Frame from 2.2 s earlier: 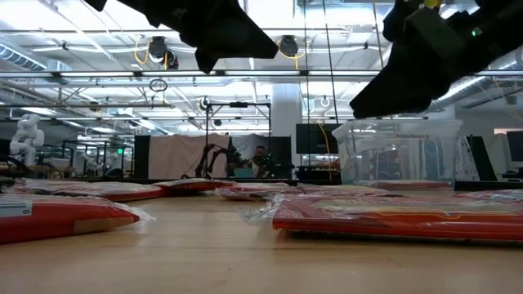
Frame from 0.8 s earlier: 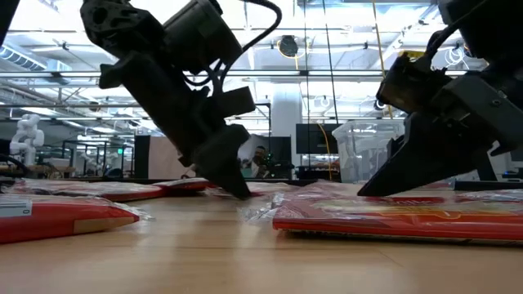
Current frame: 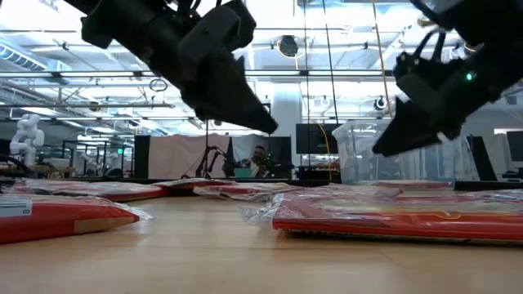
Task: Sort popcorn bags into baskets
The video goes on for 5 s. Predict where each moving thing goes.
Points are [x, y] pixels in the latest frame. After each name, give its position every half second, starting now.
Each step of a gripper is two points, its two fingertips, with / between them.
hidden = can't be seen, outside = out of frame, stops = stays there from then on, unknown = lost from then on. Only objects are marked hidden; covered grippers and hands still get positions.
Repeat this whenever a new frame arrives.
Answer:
red popcorn bag: [337, 194] [336, 193] [333, 189] [325, 155] [324, 105] [339, 91] [358, 85] [377, 79] [390, 135] [400, 180] [400, 180]
robot's left gripper: [273, 129]/[274, 128] [281, 171]/[282, 171] [280, 203]/[281, 203] [266, 170]/[267, 169] [241, 74]/[242, 74] [238, 81]/[239, 80] [238, 80]/[239, 79] [248, 69]/[249, 68] [248, 71]/[249, 70] [249, 75]/[250, 74] [253, 98]/[254, 98]
robot's right gripper: [374, 152]/[384, 155] [373, 182]/[386, 190] [360, 183]/[366, 192] [351, 141]/[351, 142] [346, 71]/[346, 71] [368, 26]/[368, 26] [378, 22]/[378, 22] [377, 46]/[377, 46] [368, 91]/[368, 91] [335, 92]/[337, 93] [336, 104]/[340, 105]

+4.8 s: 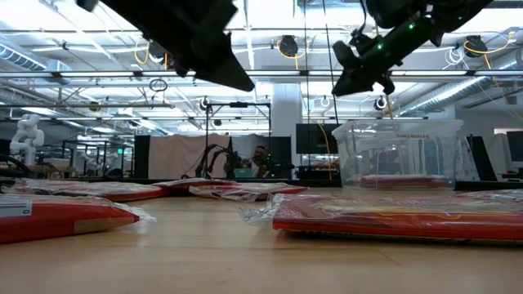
robot's left gripper: [252, 88]/[253, 88] [253, 114]/[254, 114] [255, 115]/[256, 115] [259, 112]/[260, 112] [258, 109]/[259, 108] [264, 103]/[265, 101] [275, 78]/[277, 76] [275, 79]/[276, 77] [253, 85]/[254, 83] stops
robot's right gripper: [333, 94]/[336, 96] [334, 102]/[337, 103] [347, 110]/[351, 110] [346, 100]/[349, 100] [340, 91]/[344, 93] [352, 62]/[355, 65] [352, 109]/[356, 112] [364, 144]/[374, 148] [374, 163]/[386, 166] [385, 180]/[396, 179] [390, 189]/[391, 189]

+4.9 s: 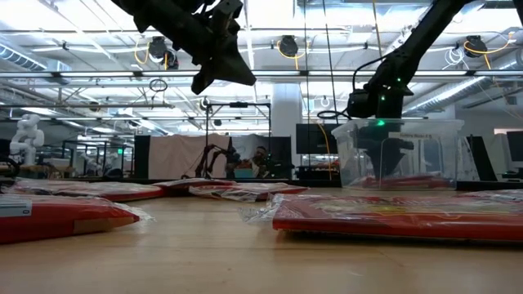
red popcorn bag: [397, 180] [388, 169] [370, 140] [392, 180] [392, 180] [391, 180] [390, 180] [390, 180] [388, 180] [388, 175] [383, 164]
robot's left gripper: [253, 82]/[254, 80] [258, 76]/[259, 74] [256, 80]/[257, 78] [262, 67]/[263, 65] [256, 79]/[257, 77] [261, 72]/[262, 70] [257, 76]/[259, 74] stops
robot's right gripper: [389, 188]/[394, 187] [377, 164]/[377, 164] [372, 129]/[372, 129] [366, 104]/[366, 104] [365, 129]/[369, 130] [366, 162]/[374, 163] [382, 186]/[388, 186] [384, 193]/[389, 192] [385, 196]/[385, 196] [373, 166]/[373, 166] [370, 146]/[370, 146]

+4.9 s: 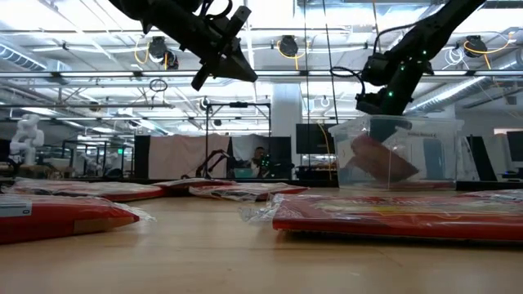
red popcorn bag: [382, 159] [387, 180] [387, 180] [387, 180] [387, 180] [387, 181] [385, 181] [381, 176] [378, 170] [380, 165] [379, 155]
robot's right gripper: [370, 148]/[370, 148] [372, 140]/[372, 140] [390, 154]/[395, 155] [393, 174]/[410, 174] [387, 172]/[407, 172] [381, 178]/[395, 178] [383, 188]/[391, 186] [384, 184]/[384, 183] [377, 158]/[377, 158] [378, 155]/[378, 155] [376, 141]/[376, 141]

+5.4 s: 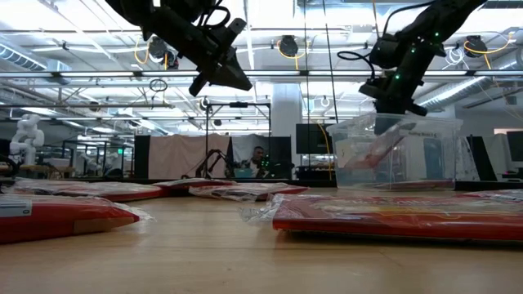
red popcorn bag: [378, 148] [381, 171] [381, 180] [380, 180] [378, 178] [378, 176] [379, 179] stops
robot's right gripper: [377, 134]/[377, 134] [387, 142]/[387, 142] [381, 170]/[393, 171] [380, 185]/[391, 185] [383, 183]/[383, 183] [378, 159]/[378, 159] [378, 146]/[378, 146] [393, 158]/[397, 157] [388, 173]/[404, 171] [393, 177]/[410, 172] [380, 176]/[404, 174]

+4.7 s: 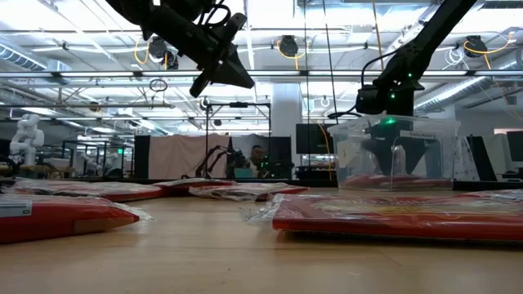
red popcorn bag: [383, 180] [378, 180] [377, 180] [373, 175] [371, 165] [367, 146] [355, 112] [333, 71] [315, 35] [314, 13] [315, 0]
clear plastic bin: [395, 153] [390, 152] [388, 152] [388, 147] [387, 148] [386, 151] [383, 151] [375, 152] [371, 153] stops
robot's left gripper: [252, 85]/[253, 84] [255, 82]/[256, 80] [254, 83]/[256, 81] [254, 84]/[255, 82] [252, 85]/[254, 84] [251, 86]/[252, 85] [252, 83]/[254, 82] [260, 56]/[262, 53] [254, 52]/[259, 25] [270, 34]/[277, 2] [292, 19]/outside
robot's right gripper: [389, 177]/[409, 173] [382, 177]/[405, 176] [384, 180]/[401, 181] [392, 178]/[392, 178] [383, 152]/[384, 152] [377, 120]/[377, 120] [353, 81]/[353, 81] [340, 44]/[340, 44] [337, 14]/[337, 14] outside outside

